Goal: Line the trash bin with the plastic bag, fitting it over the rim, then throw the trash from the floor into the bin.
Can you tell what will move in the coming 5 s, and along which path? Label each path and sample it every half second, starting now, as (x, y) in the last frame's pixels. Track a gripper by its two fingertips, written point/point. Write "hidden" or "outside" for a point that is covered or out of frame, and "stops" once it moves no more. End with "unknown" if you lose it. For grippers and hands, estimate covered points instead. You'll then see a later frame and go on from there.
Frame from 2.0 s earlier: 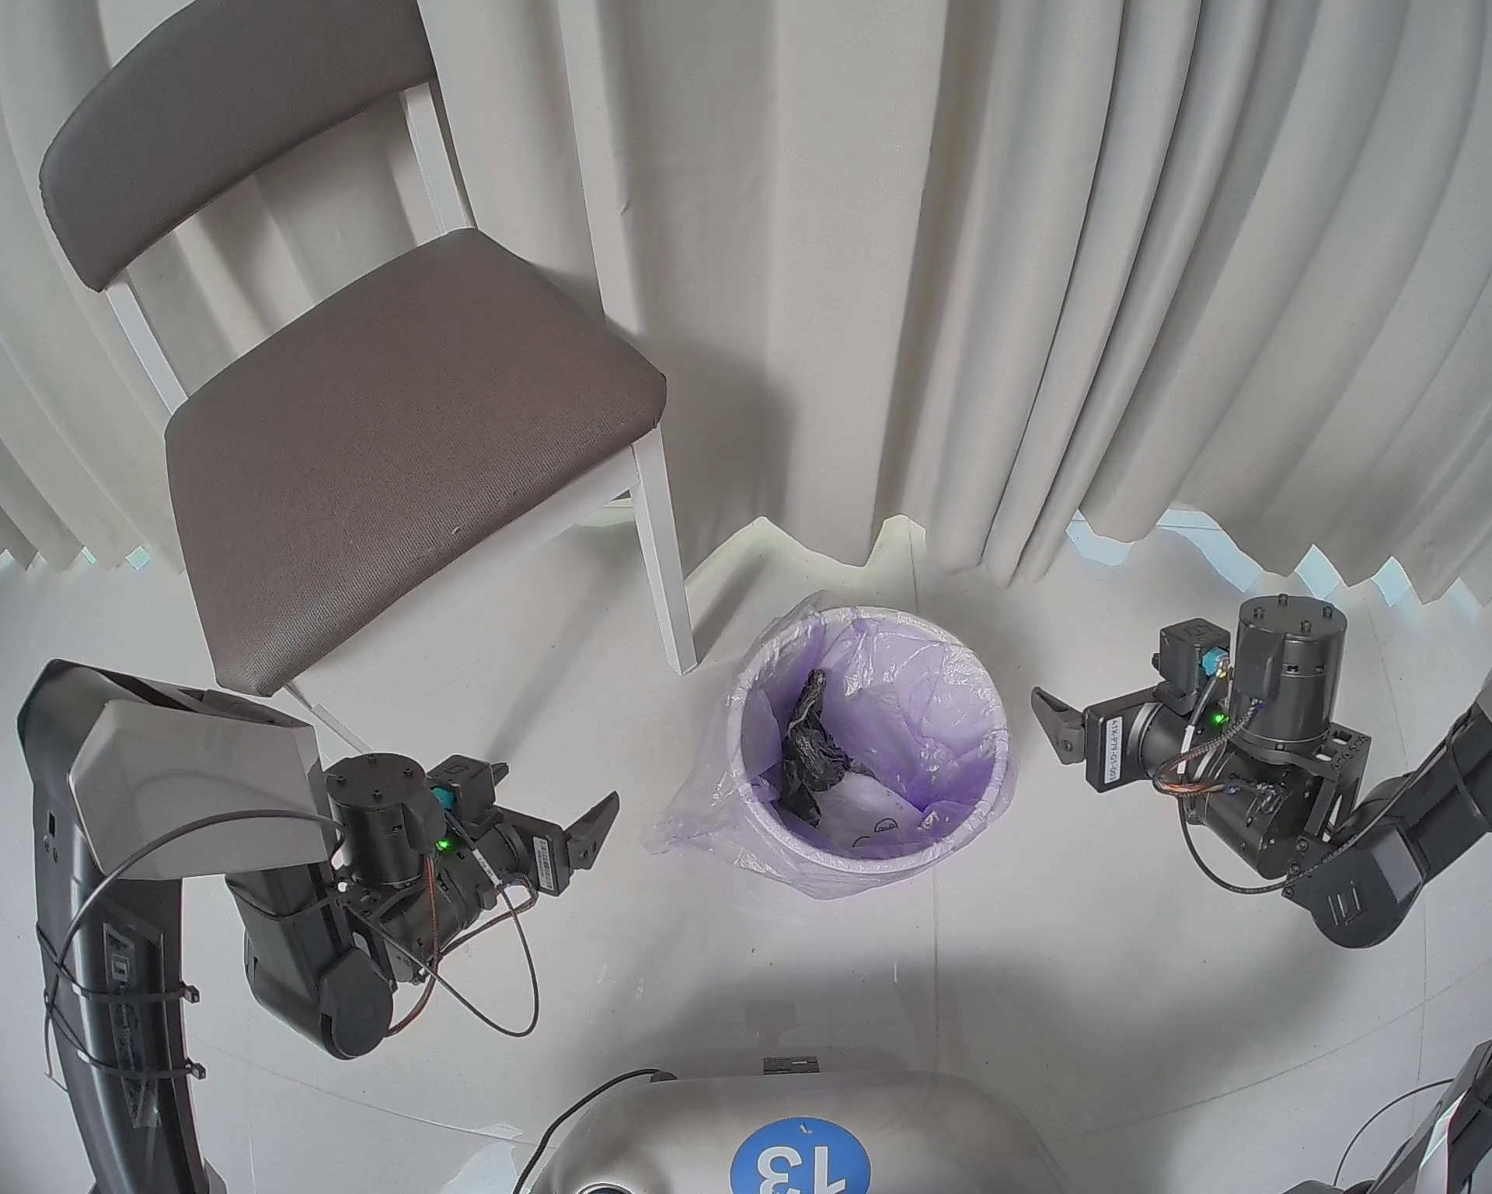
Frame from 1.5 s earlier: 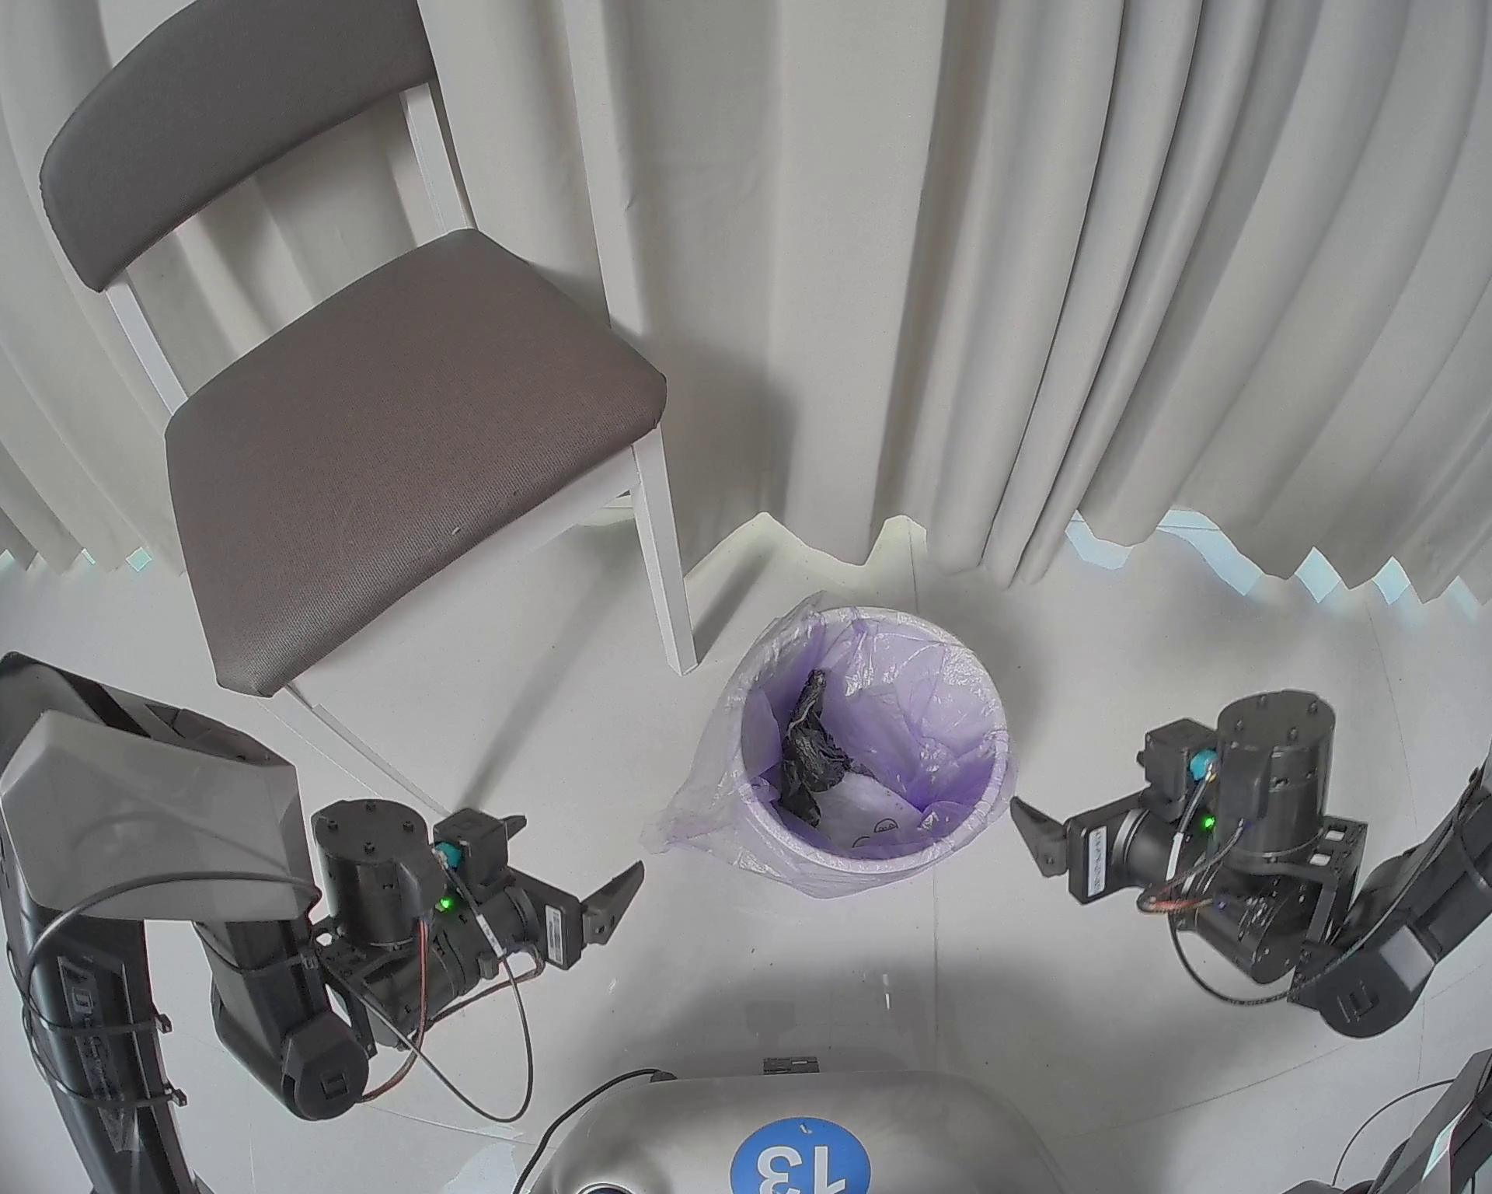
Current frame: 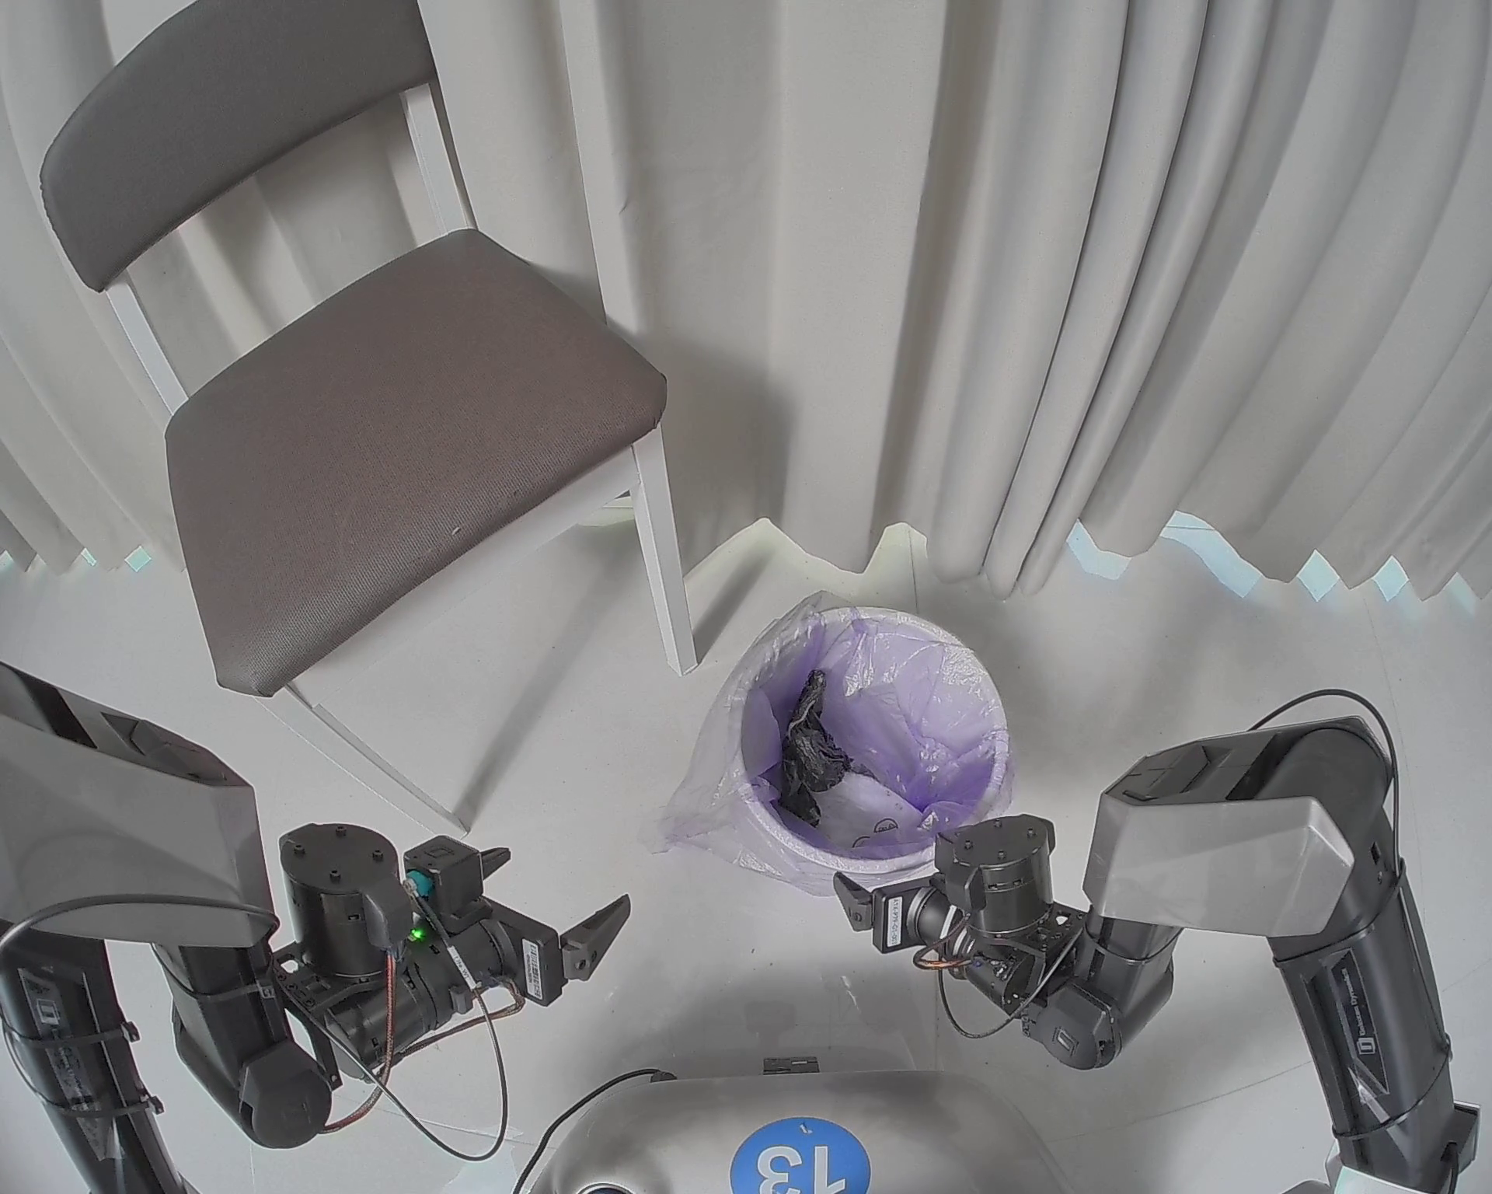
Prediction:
round white trash bin: (865, 746) (866, 735) (867, 723) (867, 711) (867, 711) (862, 691) (857, 671) (857, 652) stops
translucent purple plastic bag: (846, 751) (849, 739) (851, 728) (853, 716) (853, 716) (846, 694) (838, 671) (842, 654) stops
crumpled black trash: (811, 751) (811, 741) (811, 731) (811, 721) (811, 721) (805, 700) (799, 680) (797, 661) stops
robot's left gripper: (512, 863)/(626, 913) (516, 867)/(629, 916) (518, 869)/(630, 918) (519, 873)/(631, 922) (521, 877)/(632, 926) (526, 882)/(636, 930) (530, 884)/(639, 932) (535, 889)/(644, 937) stops
robot's right gripper: (842, 874)/(942, 855) (845, 844)/(941, 822) (901, 836)/(906, 835) (932, 829)/(936, 827) (908, 893)/(969, 863) (823, 889)/(908, 843) (798, 830)/(886, 790) (848, 772)/(940, 746) (892, 767)/(919, 760) (960, 778)/(986, 769) (970, 784)/(1031, 729)

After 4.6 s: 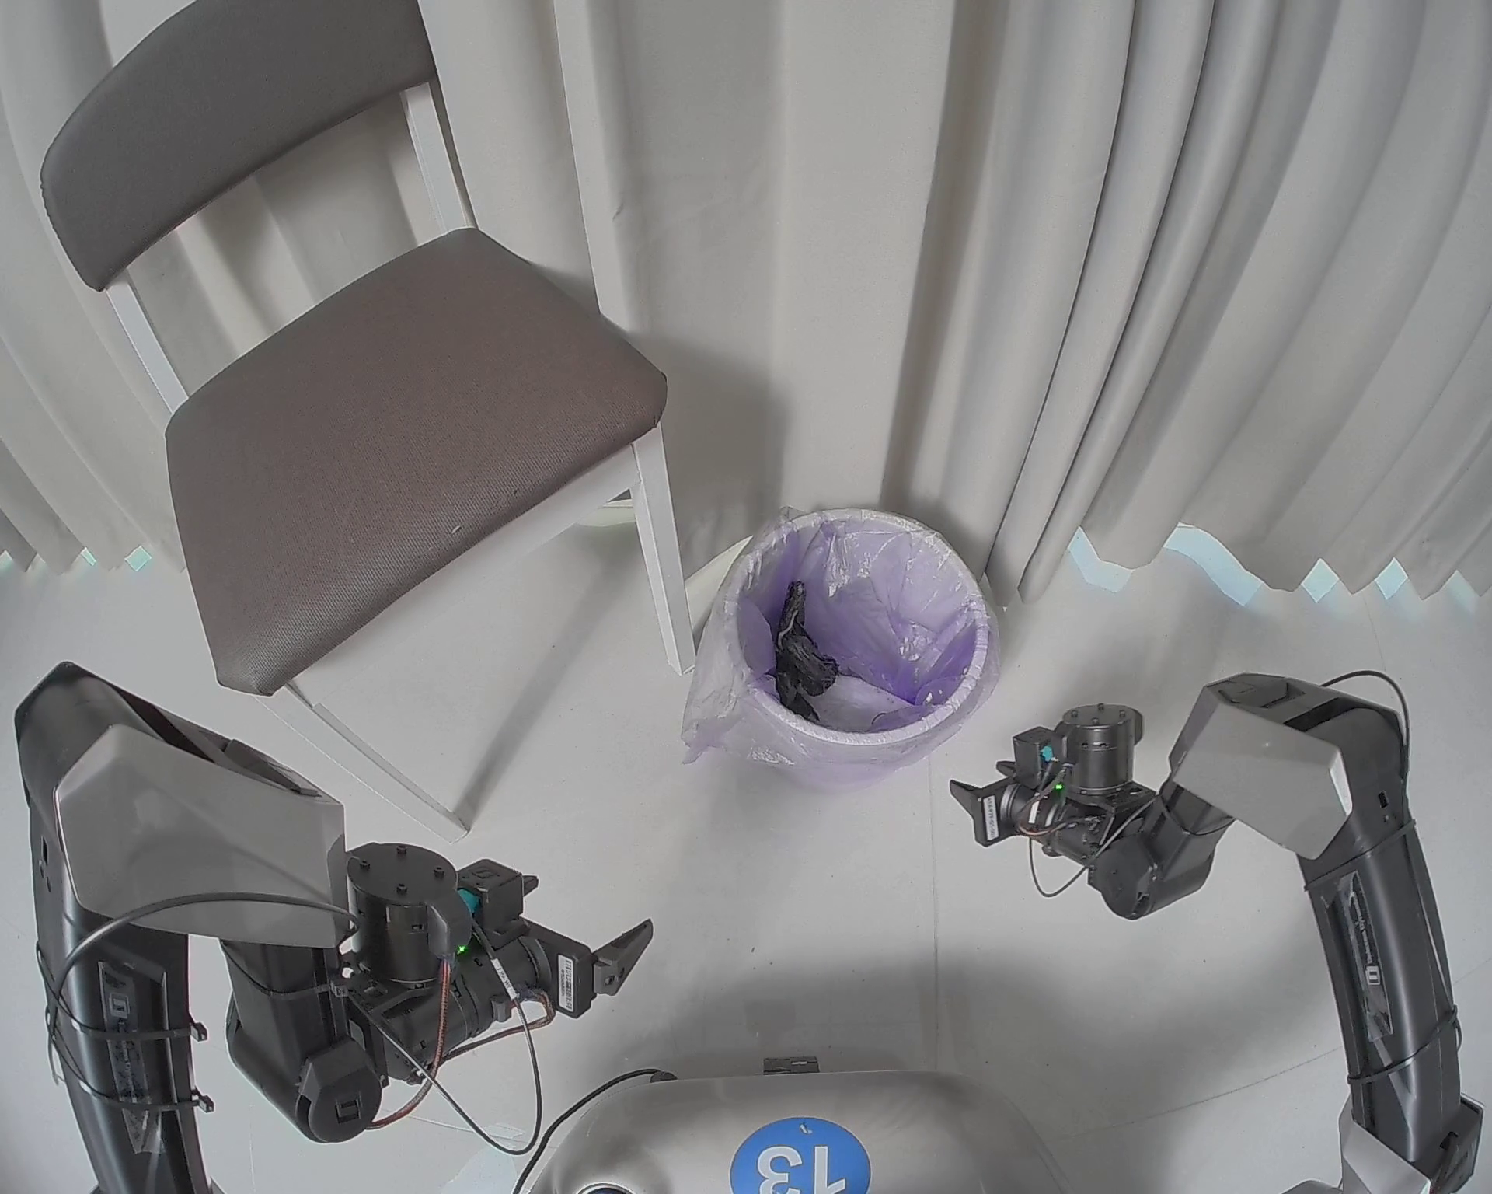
round white trash bin: (856, 646) (856, 646) (856, 646) (854, 646) (846, 644) (846, 644) (846, 644) (820, 621) stops
translucent purple plastic bag: (844, 648) (844, 648) (844, 648) (842, 647) (832, 644) (832, 644) (832, 644) (806, 621) stops
crumpled black trash: (800, 658) (800, 658) (800, 658) (798, 656) (793, 651) (793, 651) (793, 651) (768, 626) stops
robot's left gripper: (539, 890)/(648, 937) (540, 896)/(648, 942) (543, 904)/(650, 949) (546, 910)/(651, 954) (547, 913)/(652, 957) (547, 915)/(651, 959) (549, 918)/(653, 963) stops
robot's right gripper: (951, 789)/(1007, 766) (976, 761)/(1038, 707) (979, 710)/(1037, 656) (931, 717)/(983, 661) (960, 697)/(963, 694) (967, 733)/(972, 728) (916, 761)/(986, 714) (881, 711)/(959, 675) (907, 693)/(915, 689) (933, 730)/(939, 727) (913, 735)/(974, 647)

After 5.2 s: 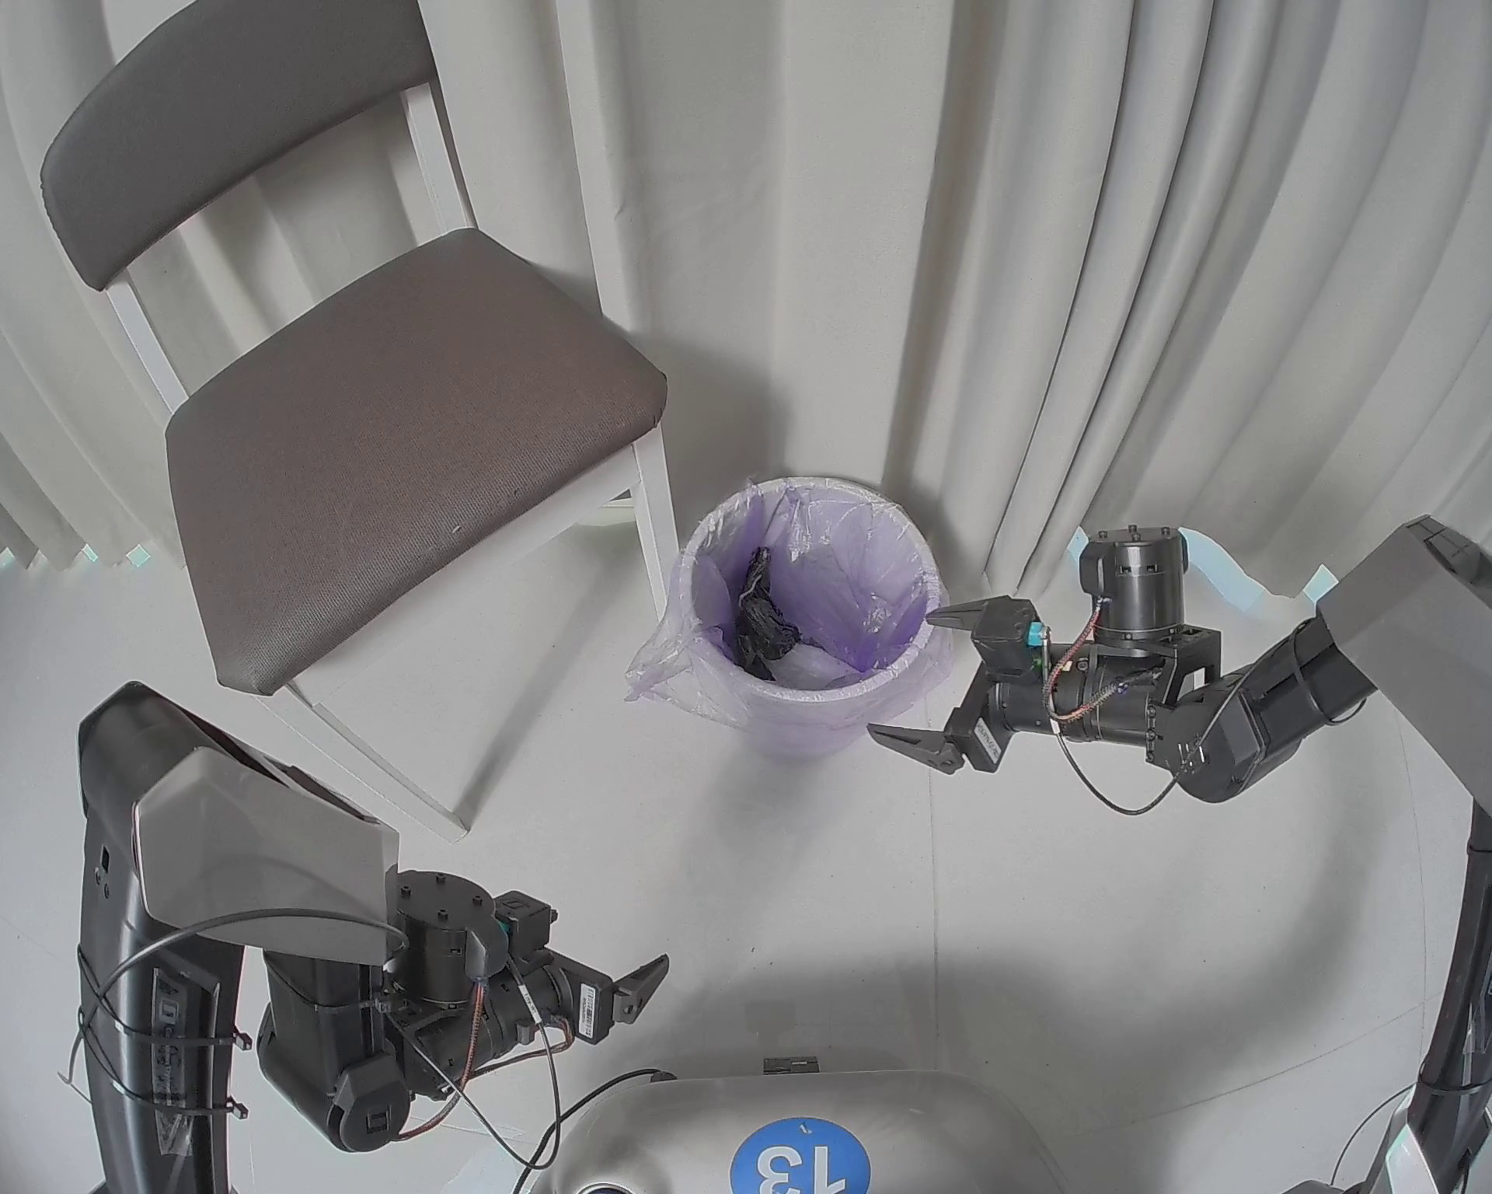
round white trash bin: (814, 616) (814, 616) (814, 616) (814, 616) (814, 616) (814, 616) (814, 616) (858, 621) (886, 653) (845, 717) (830, 793)
translucent purple plastic bag: (800, 616) (800, 616) (800, 616) (800, 616) (800, 616) (800, 616) (800, 616) (842, 616) (867, 642) (826, 707) (809, 785)
crumpled black trash: (762, 620) (762, 620) (762, 620) (762, 620) (762, 620) (762, 620) (762, 620) (818, 621) (855, 649) (807, 716) (789, 785)
robot's left gripper: (559, 922)/(664, 970) (560, 918)/(667, 967) (557, 912)/(663, 960) (554, 896)/(662, 944) (552, 884)/(661, 933) (552, 882)/(663, 931) (550, 879)/(661, 928) (550, 876)/(660, 924) (549, 874)/(660, 922) (546, 869)/(657, 919) (526, 852)/(639, 898)
robot's right gripper: (865, 730)/(919, 623) (816, 759)/(854, 650) (826, 749)/(865, 650) (807, 747)/(847, 647) (811, 746)/(858, 645) (824, 720)/(880, 621) (814, 736)/(866, 637) (834, 694)/(841, 681) (830, 713)/(837, 699) (793, 818)/(799, 802) (801, 927)/(804, 911)

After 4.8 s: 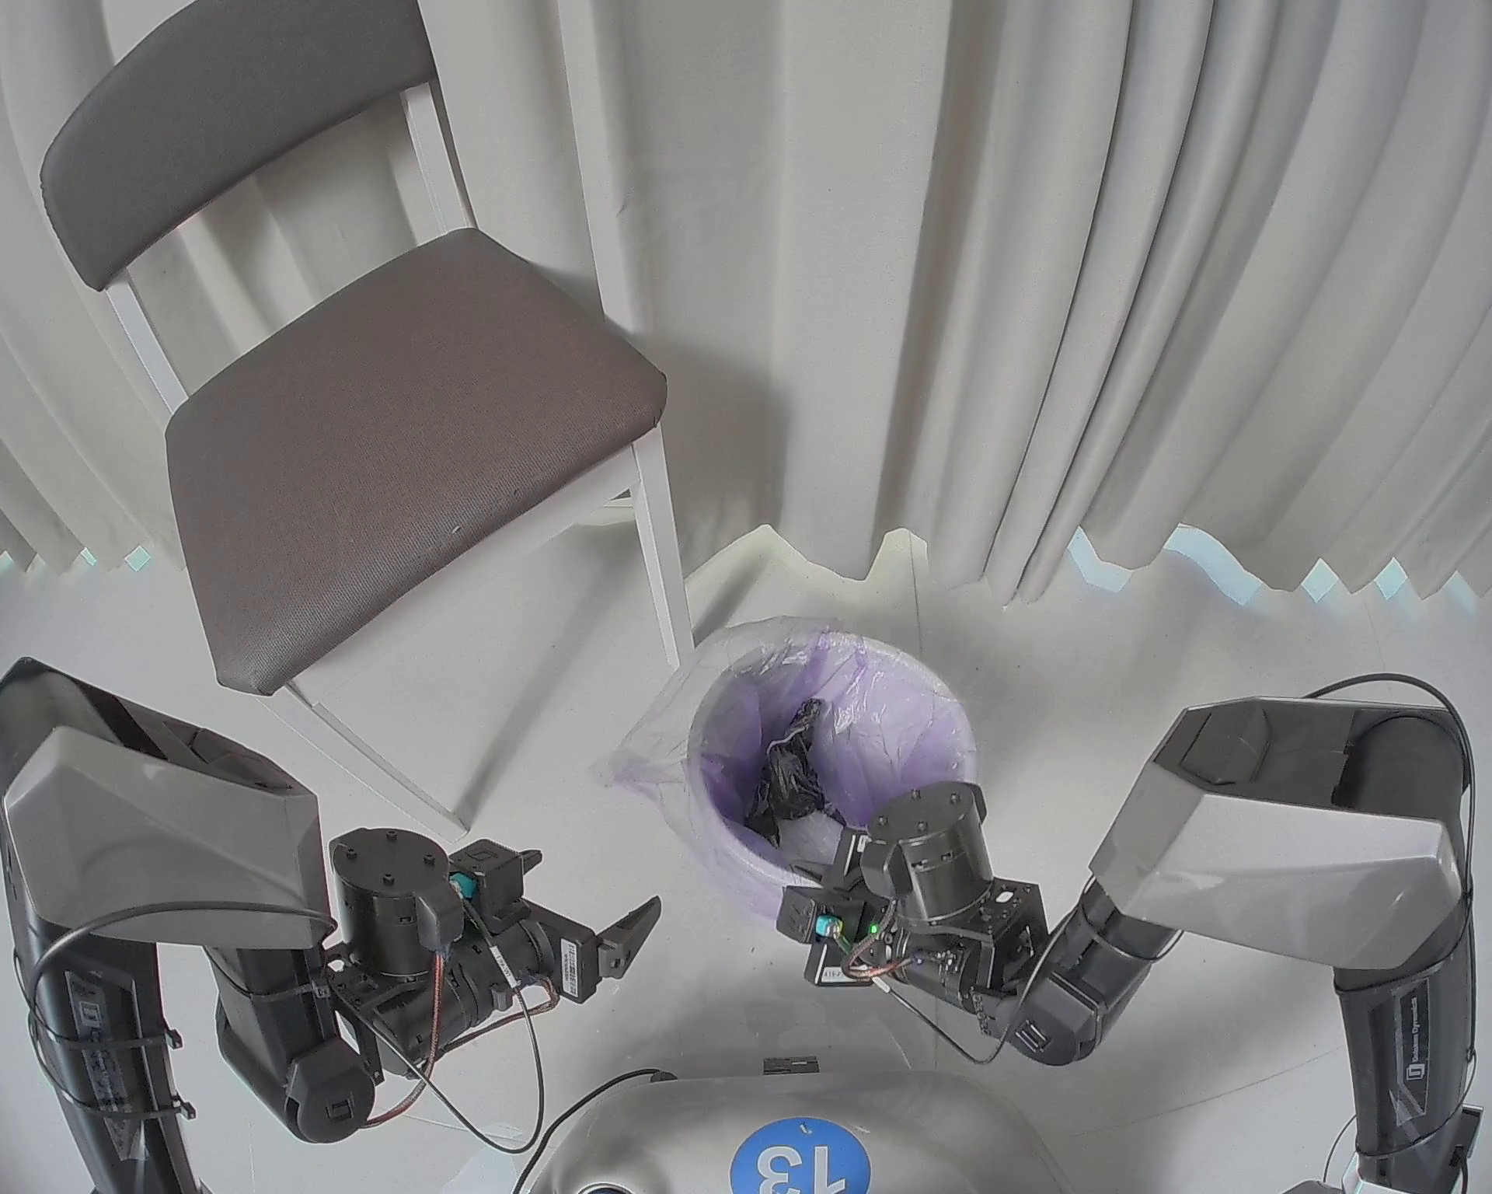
round white trash bin: (830, 779) (831, 820) (832, 842) stops
translucent purple plastic bag: (807, 770) (813, 815) (816, 840) (816, 840) (816, 840) (816, 840) (815, 840) (813, 840) (815, 843) stops
crumpled black trash: (790, 772) (786, 810) (783, 830) (783, 830) (783, 830) (783, 830) (783, 830) (782, 827) (780, 822) stops
robot's left gripper: (540, 863)/(653, 912) (503, 826)/(613, 863) (519, 804)/(621, 824) (572, 805)/(658, 767) (636, 763)/(699, 692) (657, 780)/(723, 711) (690, 754)/(693, 751) (674, 765)/(677, 763) (677, 750)/(681, 748) (680, 777)/(684, 775) (683, 787)/(687, 785)
robot's right gripper: (791, 898)/(795, 882) (802, 990)/(822, 894) (809, 1011)/(840, 883) (907, 816)/(1011, 700) (1091, 753)/(1204, 660) (1108, 739)/(1222, 649) (1111, 743)/(1224, 652) (1105, 761)/(1216, 670) (1091, 791)/(1200, 700) (1084, 787)/(1195, 698) (1073, 813)/(1180, 723)

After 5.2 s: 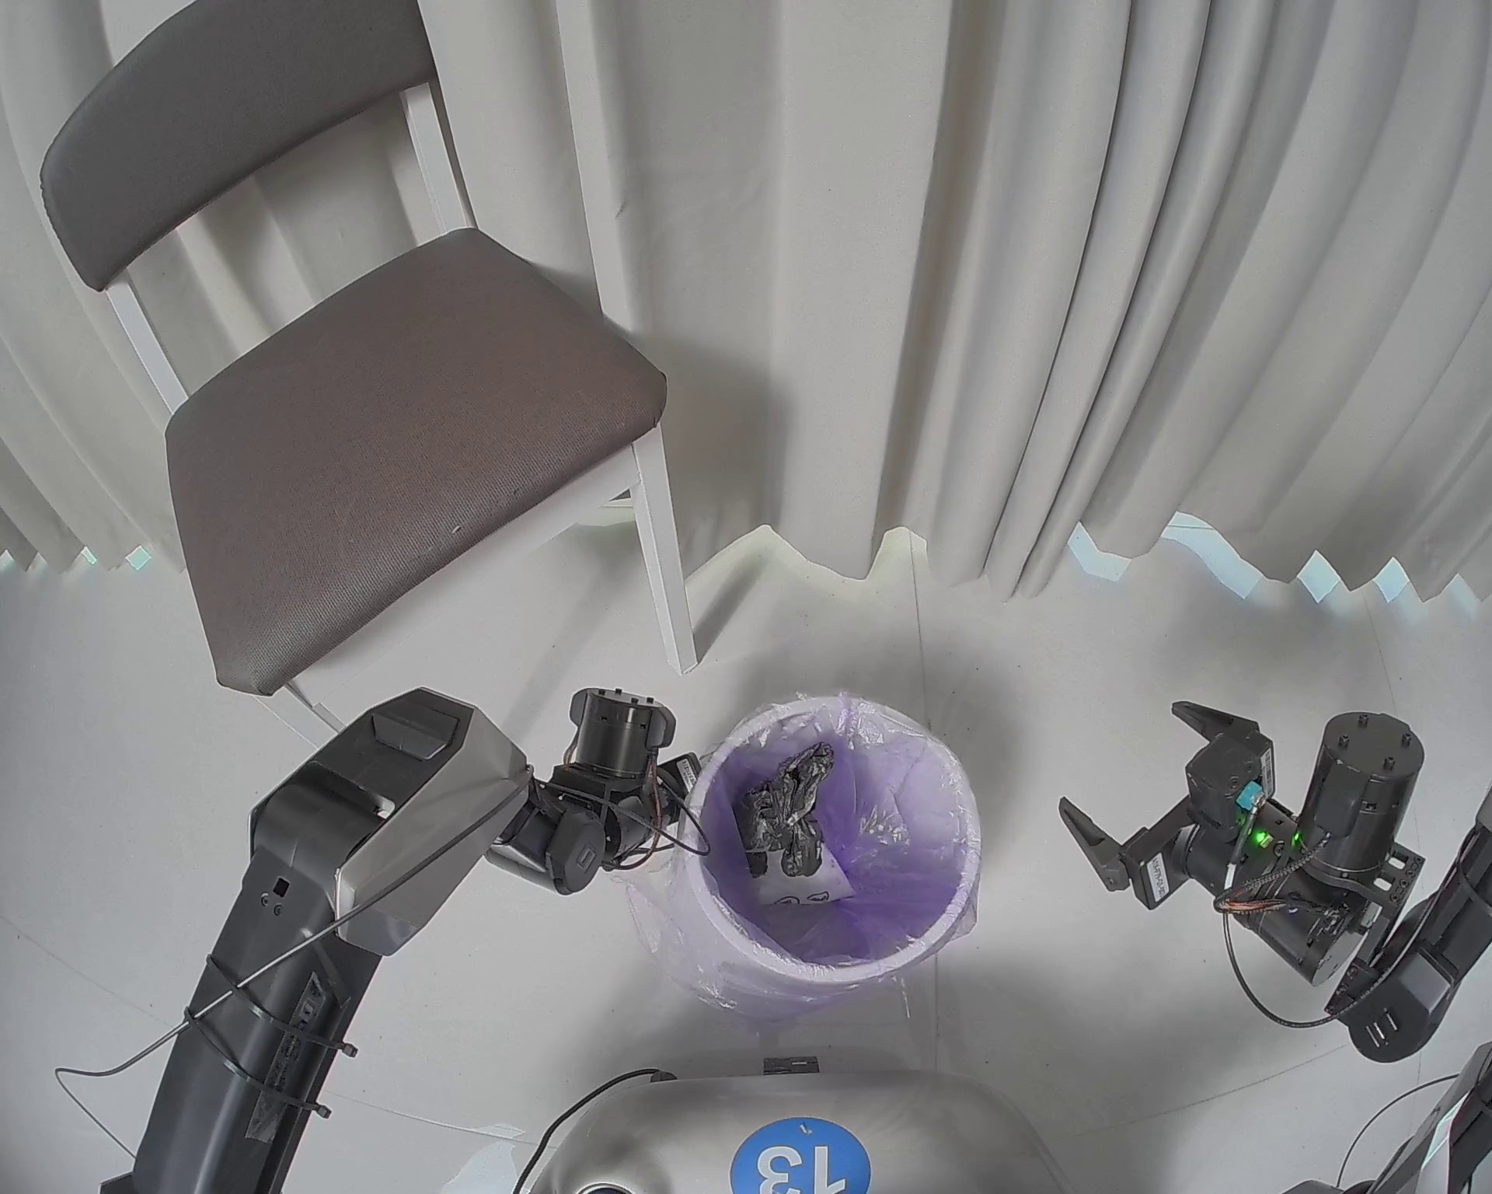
robot's left gripper: (666, 794)/(695, 784) (590, 798)/(674, 770) (583, 796)/(672, 771) (564, 768)/(653, 745) (530, 783)/(624, 764) (506, 769)/(608, 761) (510, 796)/(617, 802) (578, 689)/(715, 752) (429, 441)/(585, 490) (61, 421)/(168, 426) outside
robot's right gripper: (1066, 805)/(1174, 716) (1058, 808)/(1165, 721) (1071, 801)/(1180, 716) (1088, 797)/(1196, 716) (1118, 780)/(1228, 711) (1151, 771)/(1263, 710) (1175, 773)/(1288, 711) (1235, 538)/(1352, 531) (1292, 410)/(1404, 419) outside outside

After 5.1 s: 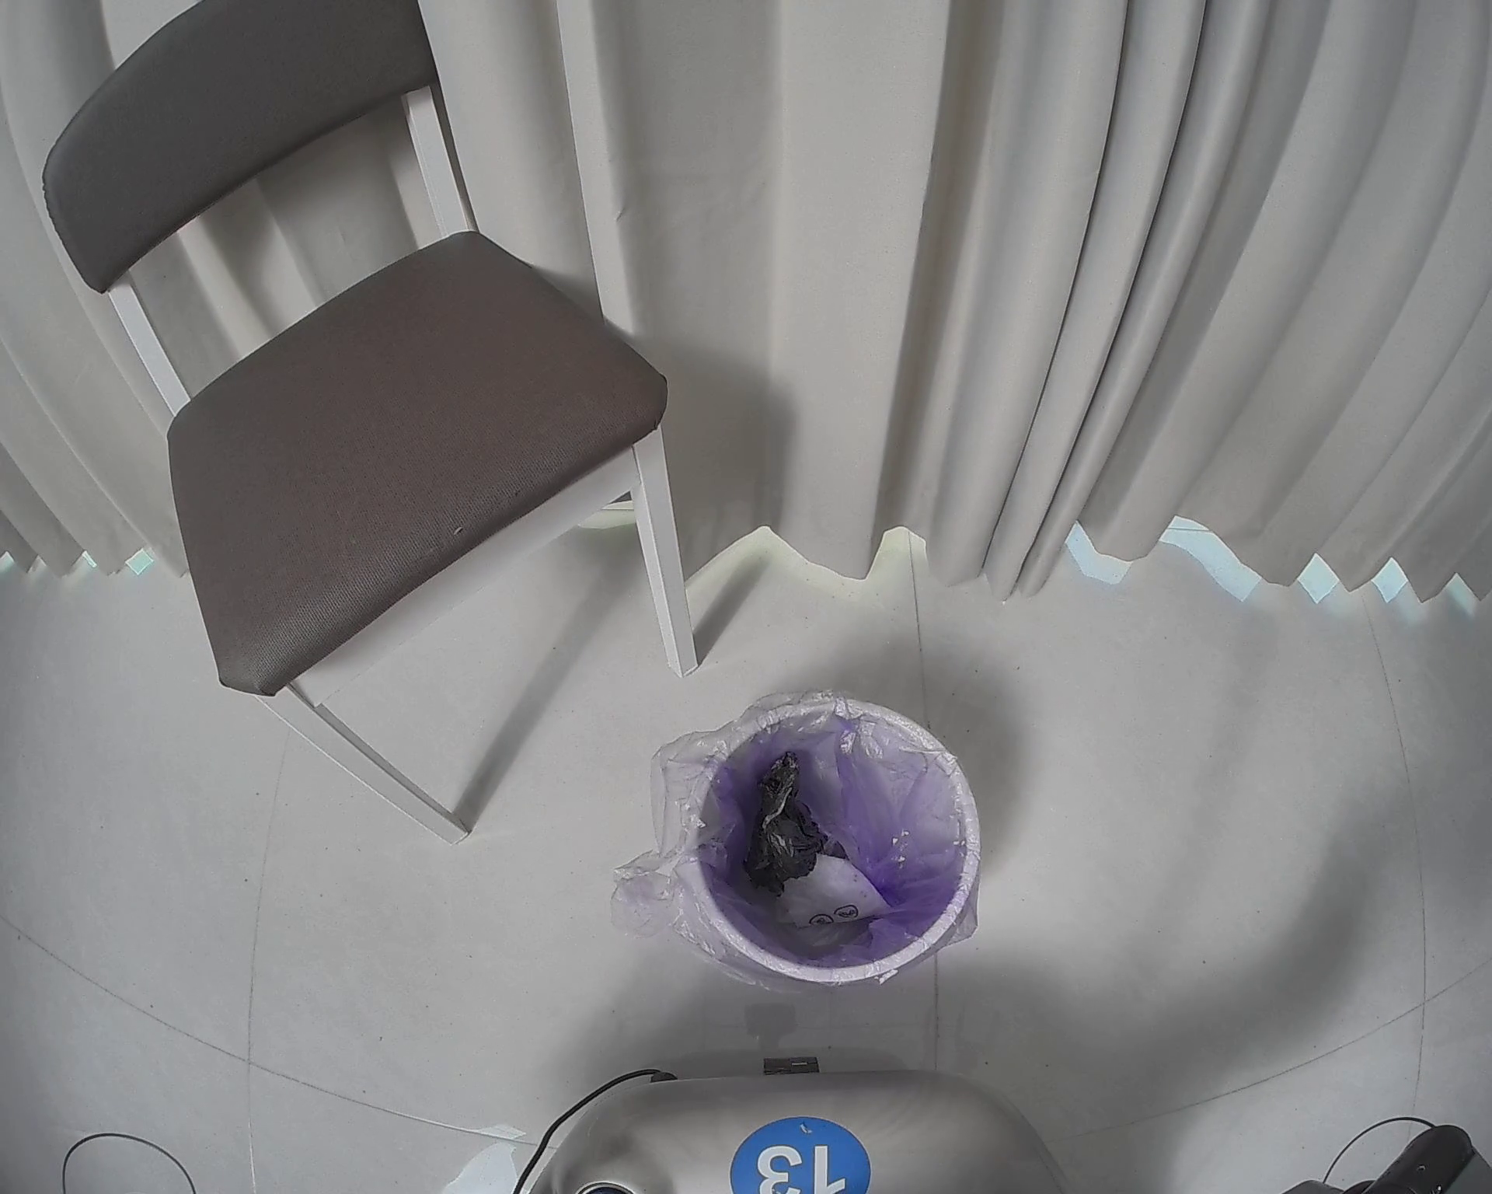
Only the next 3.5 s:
robot's left gripper: outside outside outside outside (40, 980)/(131, 1018) (80, 1001)/(188, 1059) stops
robot's right gripper: outside outside outside outside outside outside (1419, 988)/outside (1407, 1000)/(1485, 947)

